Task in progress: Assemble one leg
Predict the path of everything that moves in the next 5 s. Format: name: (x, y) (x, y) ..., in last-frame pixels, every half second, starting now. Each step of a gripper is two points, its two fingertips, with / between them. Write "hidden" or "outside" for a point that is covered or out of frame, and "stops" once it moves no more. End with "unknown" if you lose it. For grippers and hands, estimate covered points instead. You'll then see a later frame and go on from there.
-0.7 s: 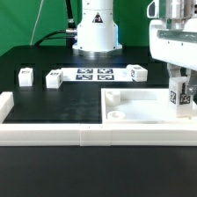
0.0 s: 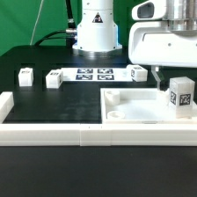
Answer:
gripper: (168, 90)/outside (166, 91)/outside (167, 92)/outside (175, 91)/(192, 91) (174, 89)/(190, 92) (175, 89)/(184, 92) (173, 88)/(187, 94) (168, 87)/outside (164, 90)/outside (161, 92)/outside (164, 92)/(195, 92)

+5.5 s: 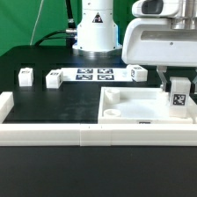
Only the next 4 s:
white table leg with markers: (179, 97) (180, 97) (180, 97) (181, 97) (181, 97) (181, 97) (179, 97) (176, 97) (172, 97)
white square tabletop: (145, 107) (147, 108) (148, 108) (147, 108) (147, 107) (147, 107) (145, 107) (142, 107) (139, 107)
gripper: (171, 92)/(189, 92) (173, 91)/(189, 93) (177, 90)/(184, 93) (180, 89)/(184, 93) (174, 87)/(195, 95) (168, 90)/outside (161, 92)/outside (170, 93)/(188, 93) (169, 92)/(186, 94)

